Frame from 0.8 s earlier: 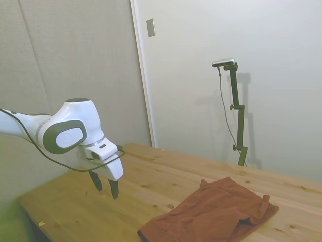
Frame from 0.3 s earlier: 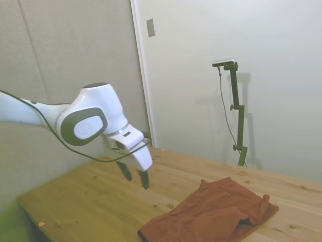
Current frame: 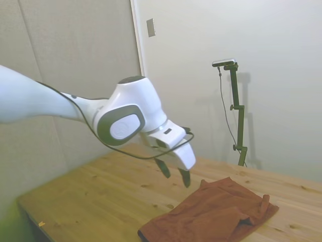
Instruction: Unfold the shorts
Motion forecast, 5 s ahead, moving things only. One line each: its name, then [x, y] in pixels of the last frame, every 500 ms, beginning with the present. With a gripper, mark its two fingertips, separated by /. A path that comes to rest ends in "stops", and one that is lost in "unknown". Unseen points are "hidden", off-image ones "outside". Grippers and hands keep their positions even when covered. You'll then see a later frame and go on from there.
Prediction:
rust-brown shorts: [210, 215] [210, 215] [210, 215] [210, 215] [210, 215] [210, 215] [212, 213] [207, 206] [205, 204] stops
gripper: [190, 185]/[172, 176] [235, 185]/[215, 175] [273, 207]/[251, 192] [283, 213]/[261, 198] [277, 213]/[261, 202] [271, 209]/[263, 204] [246, 176]/[246, 176] [200, 142]/[200, 142] [181, 145]/[181, 145] [176, 153]/[176, 153] [177, 158]/[176, 158]

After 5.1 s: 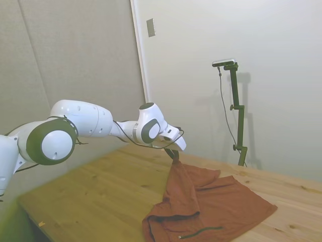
rust-brown shorts: [203, 206] [203, 206] [203, 206] [203, 206] [203, 206] [203, 206] [203, 206] [203, 206] [203, 206] [201, 205] [190, 203]
gripper: [177, 158]/[175, 158] [180, 152]/[173, 150] [185, 148]/[170, 146] [185, 178]/[167, 174] [210, 193]/[187, 186] [216, 210]/[193, 200] [208, 207]/[187, 198] [205, 210]/[184, 201] [197, 212]/[187, 207] [182, 188]/[181, 187] [134, 176]/[134, 176]

